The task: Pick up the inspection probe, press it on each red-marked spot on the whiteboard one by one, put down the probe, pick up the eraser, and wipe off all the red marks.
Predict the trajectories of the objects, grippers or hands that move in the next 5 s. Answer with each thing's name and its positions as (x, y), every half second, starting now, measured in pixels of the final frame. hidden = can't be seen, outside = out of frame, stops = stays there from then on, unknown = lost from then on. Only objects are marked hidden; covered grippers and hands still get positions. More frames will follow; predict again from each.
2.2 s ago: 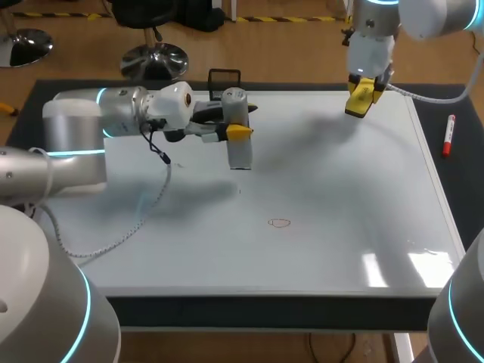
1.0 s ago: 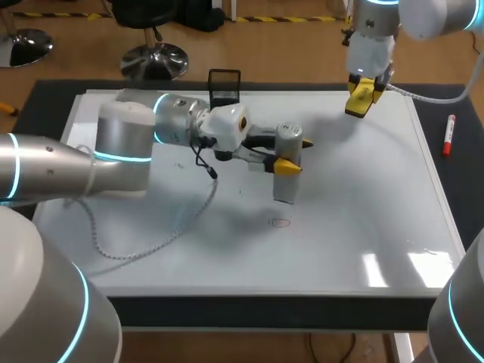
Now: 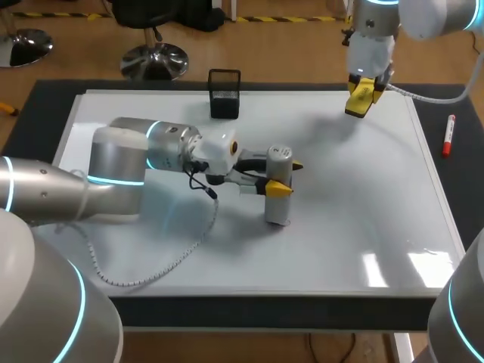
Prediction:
gray cylindrical inspection probe: (278, 185) (279, 187) (277, 182) (273, 172) (268, 162) (238, 131) (218, 123) (215, 122) (212, 121) stops
yellow whiteboard eraser: (361, 97) (361, 97) (361, 97) (361, 97) (361, 97) (361, 97) (361, 97) (360, 96) (359, 95) (358, 95) (333, 110)
robot's left gripper: (292, 175) (293, 179) (293, 179) (294, 177) (283, 152) (249, 119) (228, 109) (220, 109) stops
robot's right gripper: (365, 95) (365, 95) (365, 95) (365, 95) (365, 95) (365, 95) (365, 95) (365, 95) (365, 95) (362, 93) (334, 108)

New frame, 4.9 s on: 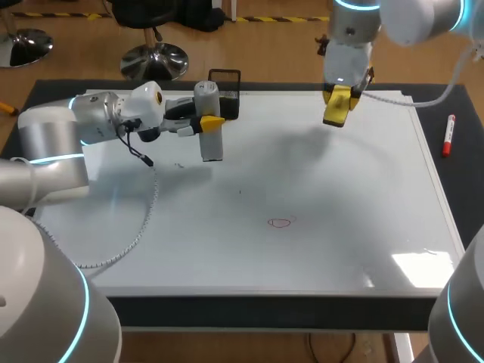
yellow whiteboard eraser: (338, 105) (315, 130) (296, 156) (281, 178) (272, 194) (269, 201) (271, 200) (271, 209) (270, 220) (268, 223) (270, 225)
robot's right gripper: (341, 103) (315, 128) (297, 149) (283, 174) (270, 189) (270, 194) (272, 192) (273, 203) (271, 213) (268, 217) (270, 218)

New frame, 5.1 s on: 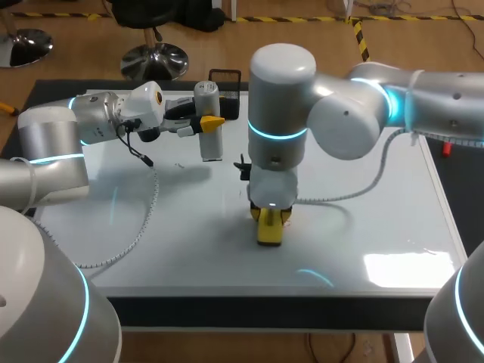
yellow whiteboard eraser: (270, 225) (281, 230) (293, 234) (293, 235) (300, 220) (307, 199) (318, 178) (322, 162) (311, 138) (304, 122) (301, 113)
robot's right gripper: (272, 219) (284, 223) (294, 227) (295, 227) (300, 214) (307, 193) (321, 174) (326, 160) (311, 135) (303, 119) (301, 109)

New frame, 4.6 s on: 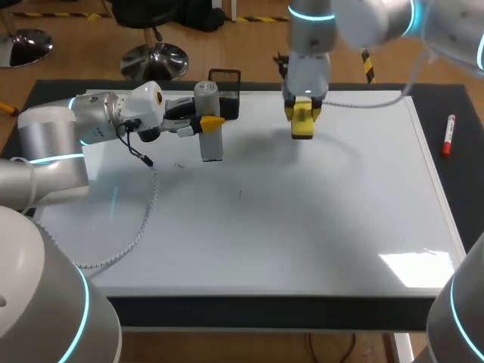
yellow whiteboard eraser: (302, 119) (301, 111) (301, 107) (296, 112) stops
robot's right gripper: (303, 117) (301, 108) (301, 105) (297, 109) (298, 110) (299, 109) (306, 96) (327, 74) (352, 61) (368, 55) (377, 55)

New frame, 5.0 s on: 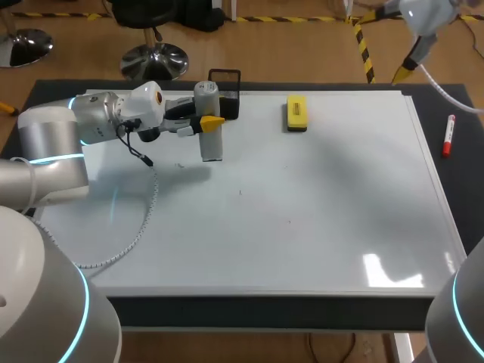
gray cylindrical inspection probe: (209, 121) (209, 121) (209, 121) (210, 106) (209, 81) (211, 56) (217, 41) (223, 39) (225, 45) (225, 53) (224, 63)
robot's left gripper: (219, 108) (219, 108) (219, 108) (221, 98) (218, 65) (220, 41) (227, 27) (234, 27) (234, 32) (234, 40) (231, 49)

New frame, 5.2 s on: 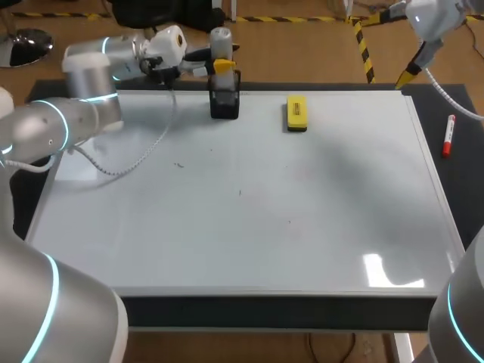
gray cylindrical inspection probe: (223, 67) (223, 70) (224, 74) (225, 75) stops
robot's left gripper: (232, 53) (232, 59) (233, 62) (234, 63) (234, 62) (229, 55) (218, 49) (208, 53) (198, 58) stops

